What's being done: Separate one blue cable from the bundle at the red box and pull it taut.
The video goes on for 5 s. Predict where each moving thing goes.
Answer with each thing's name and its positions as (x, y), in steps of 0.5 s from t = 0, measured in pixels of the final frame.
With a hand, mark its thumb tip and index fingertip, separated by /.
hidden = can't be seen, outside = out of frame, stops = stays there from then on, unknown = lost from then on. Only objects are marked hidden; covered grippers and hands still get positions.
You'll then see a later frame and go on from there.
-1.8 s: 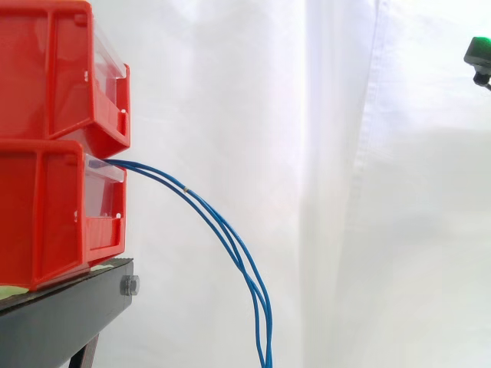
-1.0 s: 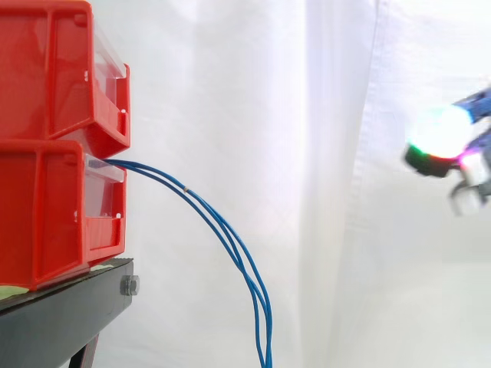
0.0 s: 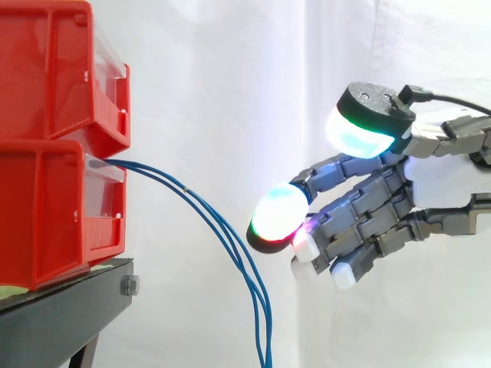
blue cable: (231, 234) (211, 240) (221, 235) (225, 234) (233, 233) (242, 232) (251, 232) (256, 221) (259, 207) (273, 200) (287, 193)
blue cable: (222, 240) (207, 243) (216, 239) (220, 238) (226, 235) (234, 232) (242, 229) (244, 219) (245, 207) (264, 204) (282, 201)
blue cable with yellow tape: (229, 237) (212, 241) (223, 236) (228, 234) (233, 232) (240, 229) (246, 226) (250, 214) (252, 201) (260, 193) (268, 186)
five-fingered robot hand: (336, 133)/(261, 225) (229, 204)/(160, 320) (210, 175)/(121, 309) (217, 154)/(129, 272) (218, 151)/(140, 250) (216, 151)/(149, 233) (215, 150)/(159, 215) (215, 148)/(168, 194) (215, 144)/(176, 173) (220, 131)/(188, 169) (225, 118)/(199, 165)

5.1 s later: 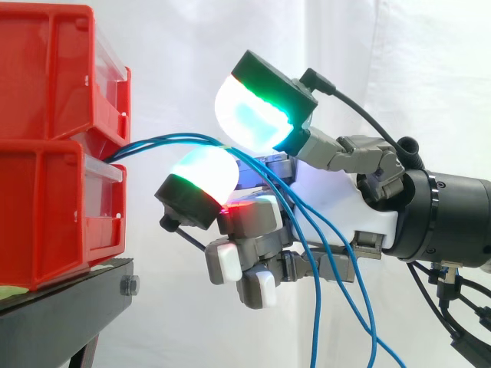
blue cable: (290, 192) (281, 189) (295, 188) (292, 179) (291, 178) (292, 178) (296, 180) (297, 174) (296, 173) (298, 169) (302, 166)
blue cable: (285, 201) (269, 196) (294, 194) (299, 188) (299, 187) (287, 188) (299, 188) (296, 181) (298, 178) (307, 175) (294, 171)
blue cable with yellow tape: (270, 184) (259, 181) (260, 177) (258, 169) (271, 168) (271, 171) (272, 169) (277, 163) (269, 160) (280, 157) (278, 153)
five-fingered robot hand: (226, 115)/(202, 164) (229, 131)/(204, 165) (253, 156)/(213, 163) (242, 136)/(216, 158) (235, 106)/(218, 157) (231, 119)/(220, 155) (258, 139)/(223, 156) (239, 118)/(224, 151) (241, 119)/(224, 151) (241, 93)/(227, 149) (234, 101)/(227, 143)

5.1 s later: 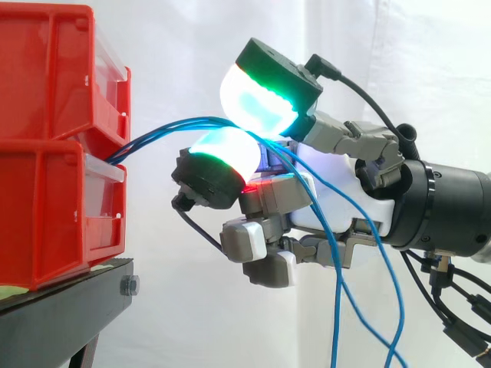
blue cable: (302, 165) (303, 164) (304, 164) (302, 163) (299, 164) (305, 164) (303, 163) (301, 163) (296, 165) (303, 163) (321, 148)
blue cable: (290, 170) (298, 171) (307, 169) (294, 166) (288, 165) (309, 173) (306, 170) (302, 170) (285, 169) (292, 166) (315, 153)
blue cable with yellow tape: (276, 153) (280, 152) (289, 153) (282, 153) (276, 152) (289, 153) (282, 151) (280, 152) (274, 155) (276, 151) (291, 136)
five-fingered robot hand: (232, 104)/(226, 142) (246, 100)/(229, 142) (250, 97)/(230, 142) (231, 101)/(229, 141) (242, 103)/(230, 143) (245, 78)/(230, 143) (222, 91)/(226, 142) (231, 77)/(225, 142) (234, 109)/(225, 145) (251, 109)/(227, 141) (264, 90)/(235, 126)

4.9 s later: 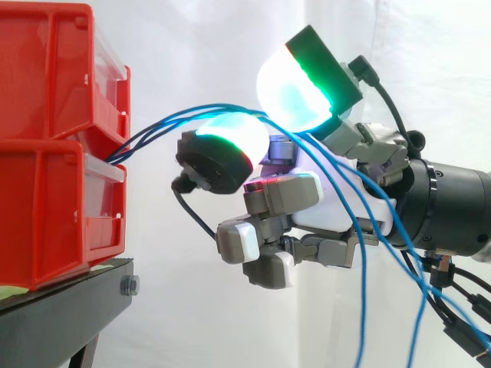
blue cable: (321, 149) (322, 143) (309, 156) (302, 164) (301, 172) (302, 171) (306, 167) (303, 167) (294, 172) (324, 148) (323, 170)
blue cable: (319, 153) (300, 152) (308, 164) (306, 173) (298, 171) (297, 170) (291, 172) (279, 179) (270, 191) (225, 234) (225, 246)
blue cable with yellow tape: (292, 136) (287, 133) (295, 152) (289, 156) (292, 163) (293, 164) (240, 206) (200, 243) (197, 246) (203, 246) (209, 246)
five-fingered robot hand: (269, 94)/(235, 127) (245, 78)/(234, 122) (255, 101)/(237, 137) (245, 83)/(237, 146) (236, 110)/(236, 149) (251, 118)/(238, 149) (267, 120)/(241, 146) (263, 98)/(240, 146) (232, 113)/(231, 153) (252, 97)/(258, 135) (273, 137)/(283, 172)

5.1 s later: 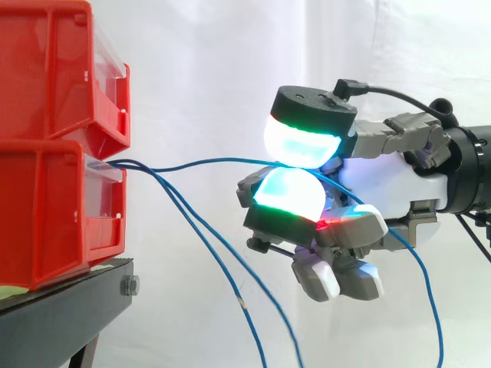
blue cable: (321, 177) (306, 179) (292, 180) (282, 182) (285, 186) (285, 188) (282, 187) (282, 188) (284, 189) (286, 189) (291, 188)
five-fingered robot hand: (276, 149)/(288, 182) (270, 149)/(280, 187) (263, 150)/(273, 192) (258, 153)/(267, 195) (260, 159)/(267, 196) (264, 153)/(266, 200) (265, 158)/(264, 205) (262, 154)/(260, 203) (258, 158)/(258, 200) (255, 160)/(257, 196) (255, 157)/(258, 191)

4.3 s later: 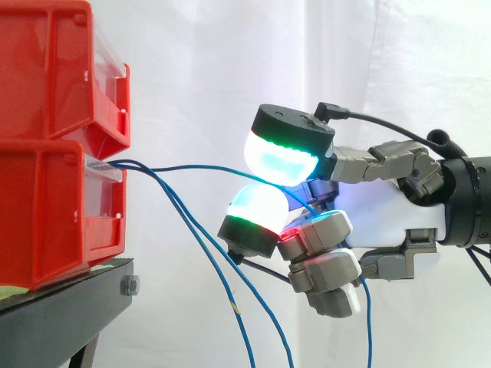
blue cable: (285, 190) (289, 188) (294, 187) (298, 185) (303, 168) (298, 165) (292, 163) (297, 172) (303, 181) (308, 189) (311, 192)
blue cable: (219, 246) (218, 246) (218, 246) (218, 246) (216, 246) (216, 246) (216, 246) (187, 246) (158, 247) (133, 247) (127, 248)
blue cable with yellow tape: (205, 246) (205, 246) (205, 246) (205, 246) (204, 246) (204, 246) (203, 246) (183, 248) (163, 250) (143, 250) (124, 245)
five-fingered robot hand: (255, 161)/(257, 198) (255, 158)/(258, 193) (255, 155)/(259, 189) (255, 152)/(259, 184) (260, 135)/(265, 166) (260, 133)/(265, 165) (258, 133)/(262, 165) (311, 149)/(316, 179) (364, 165)/(370, 194) (408, 179)/(416, 207) (418, 184)/(423, 212)

